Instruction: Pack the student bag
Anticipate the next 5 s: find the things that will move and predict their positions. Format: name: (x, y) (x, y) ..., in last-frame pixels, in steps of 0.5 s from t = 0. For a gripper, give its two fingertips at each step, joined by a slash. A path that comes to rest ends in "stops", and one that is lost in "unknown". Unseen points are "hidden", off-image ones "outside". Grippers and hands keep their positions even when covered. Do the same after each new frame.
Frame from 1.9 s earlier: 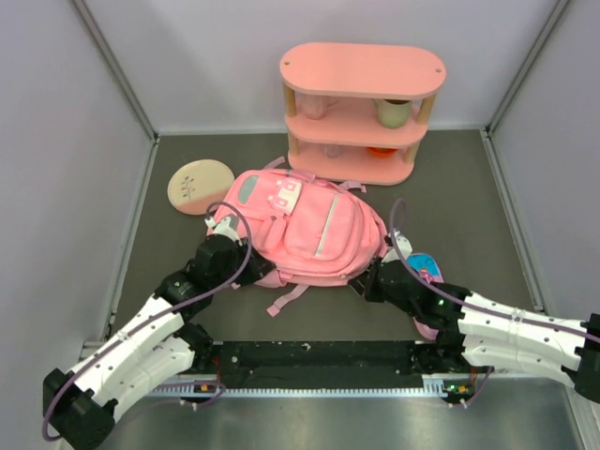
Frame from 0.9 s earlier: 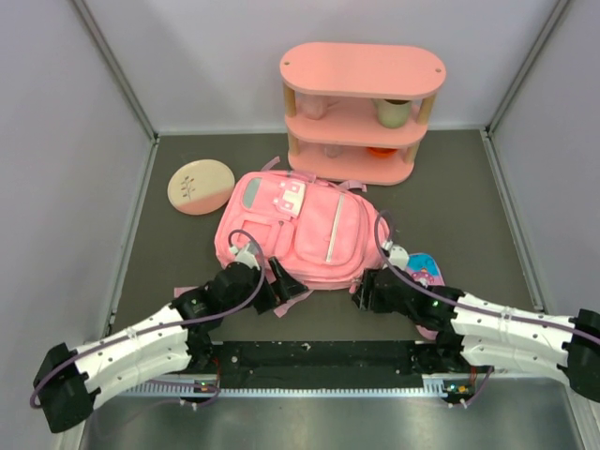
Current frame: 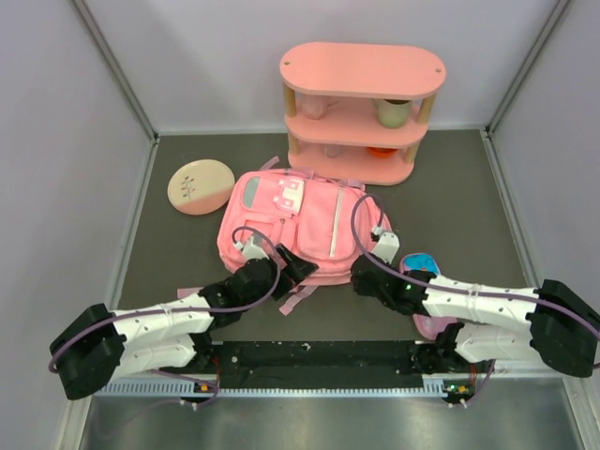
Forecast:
pink backpack: (302, 228) (302, 226) (295, 231) (294, 236) (297, 238) (296, 238) (296, 238) (294, 241) (289, 247) (284, 253) (283, 255)
robot's left gripper: (297, 280)/(315, 265) (290, 264)/(290, 264) (270, 268)/(270, 268) (248, 278)/(267, 266) (279, 278)/(304, 284) (327, 281)/(353, 301) (345, 281)/(363, 301) (351, 292)/(351, 292) (342, 300)/(342, 300) (310, 310)/(310, 310) (280, 299)/(298, 313)
robot's right gripper: (354, 277)/(354, 277) (359, 278)/(359, 278) (364, 277)/(364, 277) (359, 285)/(359, 285) (365, 283)/(365, 283) (366, 287)/(366, 287) (367, 288)/(367, 288) (368, 290)/(368, 290) (374, 281)/(374, 281) (370, 275)/(370, 275) (360, 273)/(360, 273)

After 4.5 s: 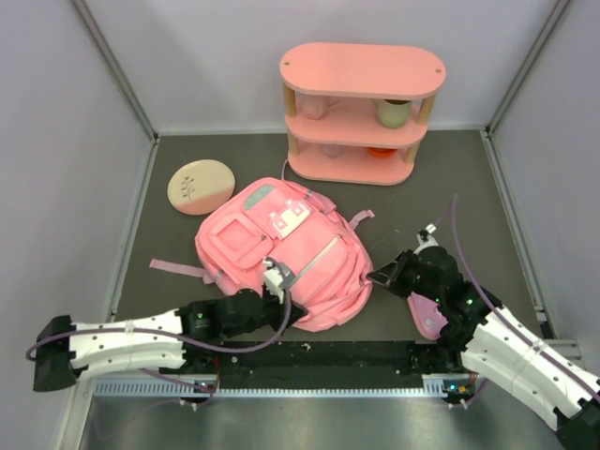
pink backpack: (284, 254) (283, 255) (282, 256) (283, 257) (271, 261) (267, 263) stops
robot's left gripper: (306, 311)/(306, 311) (281, 297)/(300, 311) (333, 299)/(352, 321) (343, 307)/(343, 307) (299, 323)/(299, 323) (290, 325)/(290, 325) (291, 324)/(291, 324) (286, 325)/(286, 325) stops
robot's right gripper: (369, 275)/(369, 275) (360, 274)/(360, 274) (368, 283)/(368, 283) (371, 283)/(371, 283) (365, 269)/(365, 269) (334, 295)/(345, 291) (320, 327)/(328, 316) (316, 325)/(323, 315) (312, 319)/(315, 316) (312, 317)/(324, 306) (320, 310)/(333, 305)

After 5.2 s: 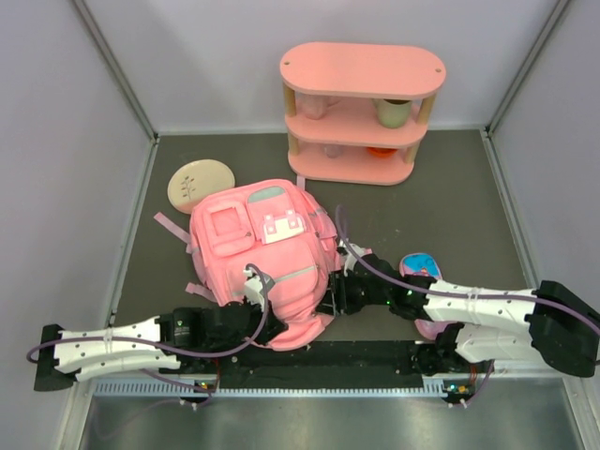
robot's right gripper: (316, 309)/(326, 306) (317, 310)/(322, 308) (313, 311)/(320, 311) (313, 307)/(318, 307) (325, 310)/(331, 312) (320, 310)/(327, 312) (317, 310)/(322, 312) (315, 308)/(315, 308) (311, 308)/(311, 308) (321, 299)/(321, 299) (335, 281)/(335, 281)

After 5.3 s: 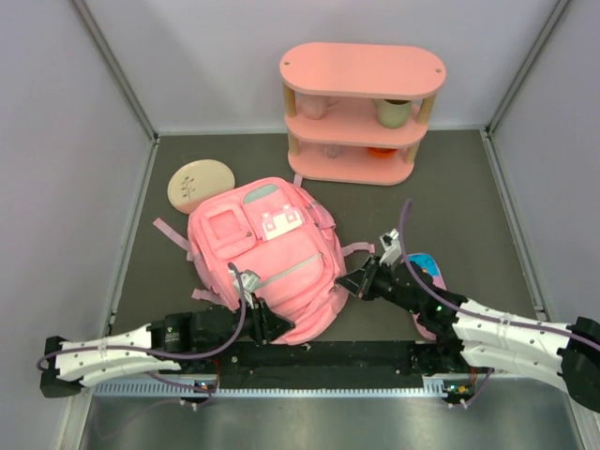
pink backpack: (268, 260) (269, 259) (271, 259) (278, 264) (263, 271) (261, 270) (270, 269) (297, 265) stops
robot's left gripper: (288, 321)/(294, 324) (297, 296)/(320, 309) (315, 294)/(340, 310) (333, 300)/(333, 300) (293, 314)/(293, 314) (277, 321)/(277, 321) (297, 324)/(297, 324) (302, 321)/(316, 332) (285, 297)/(305, 308) (250, 288)/(277, 292) (246, 288)/(274, 290)
robot's right gripper: (337, 278)/(337, 278) (342, 280)/(342, 280) (348, 279)/(348, 279) (351, 279)/(351, 279) (344, 276)/(344, 276) (339, 254)/(339, 254) (356, 246)/(356, 246) (376, 252)/(394, 257) (352, 233)/(365, 236) (350, 233)/(359, 239) (348, 234)/(356, 243)

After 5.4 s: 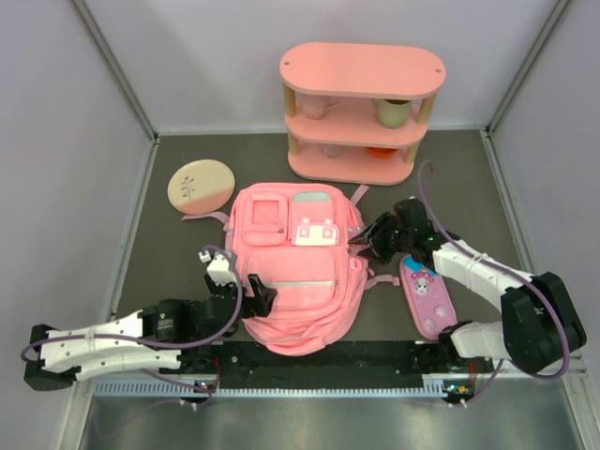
pink backpack: (297, 265) (297, 265) (300, 268) (302, 267) (309, 265) stops
robot's left gripper: (246, 288)/(274, 290) (247, 289)/(276, 290) (252, 286)/(282, 290) (264, 280)/(293, 281) (280, 262)/(309, 259) (281, 261)/(310, 259) (281, 264)/(310, 266) (268, 268)/(297, 271) (231, 295)/(260, 286) (246, 302)/(271, 292) (248, 300)/(271, 290)
robot's right gripper: (351, 242)/(358, 252) (348, 250)/(348, 250) (355, 259)/(355, 259) (349, 274)/(349, 274) (340, 302)/(340, 302) (346, 282)/(361, 284) (344, 300)/(354, 295) (343, 303)/(344, 303) (337, 310)/(337, 310) (312, 328)/(312, 328) (286, 328)/(286, 328)

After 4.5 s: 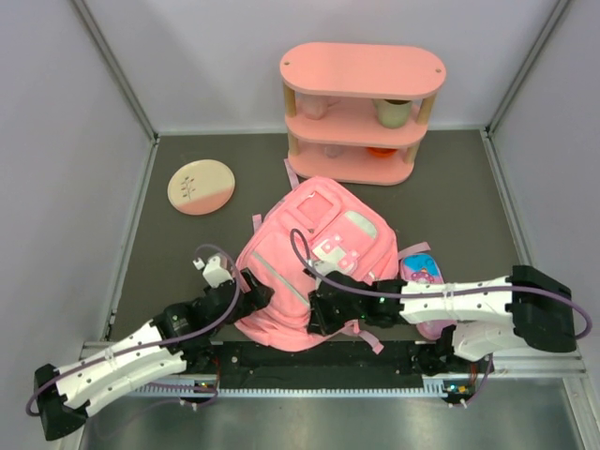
pink backpack: (313, 263) (313, 262) (312, 262) (312, 262) (310, 261) (308, 261) (306, 261) (306, 260) (306, 260) (306, 260) (308, 251)
robot's left gripper: (247, 302)/(271, 291) (247, 299)/(271, 290) (248, 289)/(273, 283) (272, 309)/(295, 312) (284, 320)/(303, 323) (278, 325)/(298, 327) (278, 329)/(286, 330) (275, 328)/(277, 328) (272, 329)/(272, 329) (272, 325)/(272, 325) (284, 319)/(284, 319)
robot's right gripper: (308, 329)/(308, 329) (283, 327)/(284, 326) (307, 304)/(323, 305) (328, 293)/(341, 301) (321, 296)/(333, 303) (316, 299)/(329, 306) (313, 299)/(326, 307) (310, 299)/(323, 306) (297, 303)/(308, 311) (292, 308)/(303, 316) (307, 297)/(308, 298)

